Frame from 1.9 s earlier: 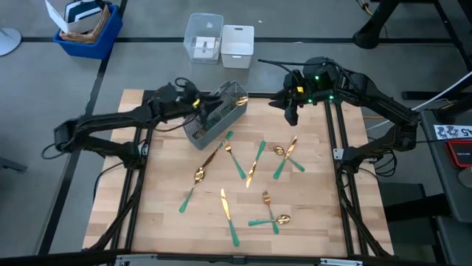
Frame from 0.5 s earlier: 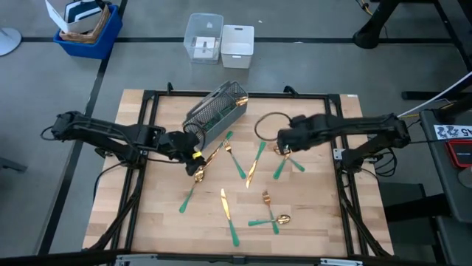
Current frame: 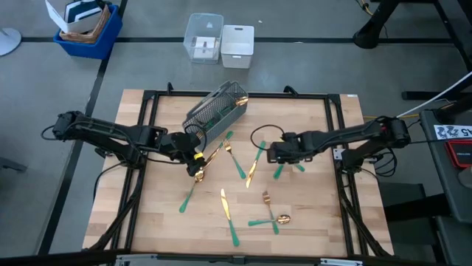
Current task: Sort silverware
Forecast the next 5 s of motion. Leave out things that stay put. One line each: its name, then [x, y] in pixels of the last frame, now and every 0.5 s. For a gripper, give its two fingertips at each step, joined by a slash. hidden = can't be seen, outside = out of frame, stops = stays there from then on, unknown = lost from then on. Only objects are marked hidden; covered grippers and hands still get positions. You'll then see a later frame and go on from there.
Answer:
green-handled gold knife: [285, 158] [285, 158] [285, 158] [285, 158] [281, 156] [270, 153] [251, 122] [243, 105] [238, 94] [232, 83] [234, 93]
robot's left gripper: [205, 160]/[207, 163] [205, 160]/[207, 163] [205, 160]/[207, 163] [204, 160]/[207, 164] [205, 160]/[207, 164] [205, 160]/[207, 164] [203, 156]/[205, 159] [200, 143]/[202, 145] [200, 139]/[202, 141] stops
robot's right gripper: [279, 159]/[284, 159] [283, 161]/[288, 162] [281, 160]/[286, 161] [284, 160]/[285, 160] [281, 160]/[282, 160] [268, 156]/[270, 156] [249, 126]/[250, 125] [244, 92]/[245, 91] [233, 78]/[234, 77] [230, 81]/[231, 80] [232, 88]/[234, 85]

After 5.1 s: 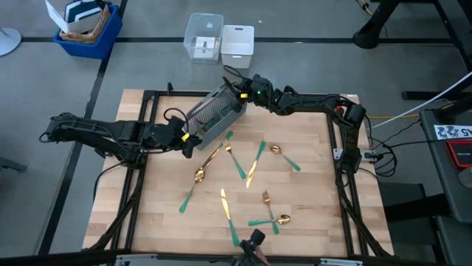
green-handled gold spoon: [192, 189] [192, 189] [192, 189] [192, 189] [192, 189] [192, 189] [191, 189] [197, 190] [216, 150] [218, 104] [222, 98]
robot's left gripper: [199, 138]/[202, 140] [200, 153]/[202, 155] [183, 175]/[187, 177] [189, 185]/[192, 187] [195, 183]/[199, 186] [194, 183]/[197, 185] [195, 185]/[195, 185] [203, 185]/[203, 185] [220, 146]/[220, 146] [219, 91]/[219, 91] [225, 91]/[225, 91]
robot's right gripper: [232, 88]/[235, 85] [238, 82]/[242, 78] [243, 91]/[246, 87] [246, 103]/[246, 99] [247, 105]/[247, 102] [247, 105]/[247, 102] [247, 105]/[247, 102] [247, 104]/[247, 101] stops

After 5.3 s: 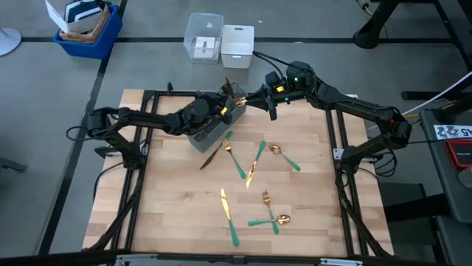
green-handled gold fork: [235, 159] [235, 159] [236, 160] [237, 161] [237, 161] [237, 161] [236, 160] [235, 159] [219, 141] [206, 121] [201, 121]
green-handled gold knife: [255, 164] [255, 164] [255, 164] [255, 164] [255, 164] [255, 164] [259, 159] [264, 153] stops
robot's left gripper: [227, 97]/[228, 97] [226, 97]/[231, 100] [228, 101]/[232, 104] [214, 112]/[217, 116] [199, 133]/[202, 136] [198, 134]/[201, 138] [198, 135]/[201, 139] [190, 132]/[194, 135] stops
robot's right gripper: [246, 102]/[246, 98] [248, 107]/[248, 103] [247, 124]/[248, 120] [241, 140]/[243, 136] [234, 156]/[237, 153] [233, 158]/[237, 155] [235, 155]/[236, 155] [229, 159]/[230, 158] [213, 138]/[213, 138] [200, 111]/[200, 110] [194, 114]/[194, 114]

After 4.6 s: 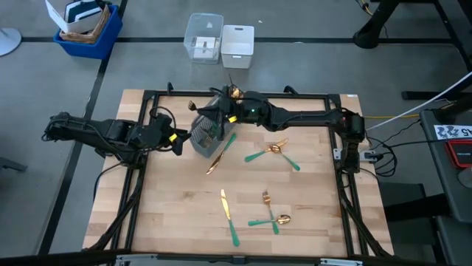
green-handled gold fork: [204, 117] [201, 122] [202, 126] [207, 131] [211, 134] stops
robot's left gripper: [188, 131]/[191, 134] [188, 131]/[191, 134] [188, 131]/[191, 134] [188, 131]/[191, 134] [189, 130]/[193, 133] [197, 142]/[199, 144] [212, 179]/[213, 182] [211, 216]/[215, 216] [228, 232]/[233, 230] [227, 217]/[233, 216] [226, 217]/[231, 216]
robot's right gripper: [199, 110]/[199, 109] [194, 116]/[194, 116] [196, 120]/[196, 119] [197, 124]/[198, 119] [207, 120]/[208, 115] [229, 119]/[230, 114] [252, 125]/[253, 121] [259, 130]/[260, 125] [266, 134]/[267, 129] stops

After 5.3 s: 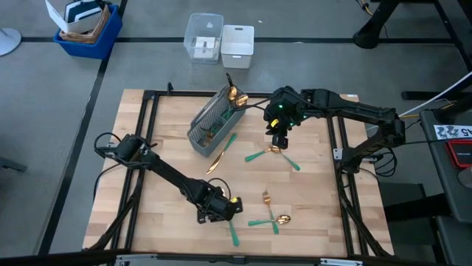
green-handled gold knife: [229, 218] [229, 218] [232, 218] [224, 211] [216, 203] [209, 197] [206, 194] stops
robot's left gripper: [227, 219]/[232, 217] [229, 223]/[235, 221] [230, 222]/[235, 221] [230, 214]/[232, 213] [226, 208]/[226, 208] [210, 194]/[210, 194] [211, 197]/[211, 197] [204, 198]/[210, 197] [205, 198]/[209, 197] [203, 198]/[204, 197] [206, 199]/[208, 199]

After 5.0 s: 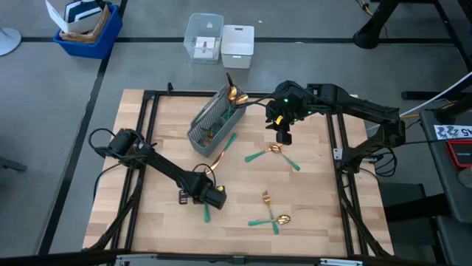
green-handled gold knife: [205, 195] [208, 199] [208, 202] [209, 205] [209, 206] [209, 206] [209, 206] [209, 206] [209, 206] [210, 205] [212, 203]
robot's left gripper: [206, 199]/[208, 199] [210, 203]/[211, 203] [206, 210]/[208, 210] [209, 209]/[210, 209] [209, 205]/[211, 205] [207, 208]/[211, 207] [208, 208]/[212, 207] [208, 208]/[212, 207] [208, 207]/[209, 207] [209, 207]/[210, 207] [214, 206]/[214, 206]
robot's right gripper: [266, 128]/[266, 123] [266, 128]/[266, 123] [266, 128]/[266, 123] [266, 128]/[266, 123] [267, 128]/[267, 123] [267, 128]/[267, 123] [267, 128]/[267, 123] [285, 114]/[285, 108] [298, 113]/[299, 107] [281, 130]/[281, 126] [280, 132]/[280, 127]

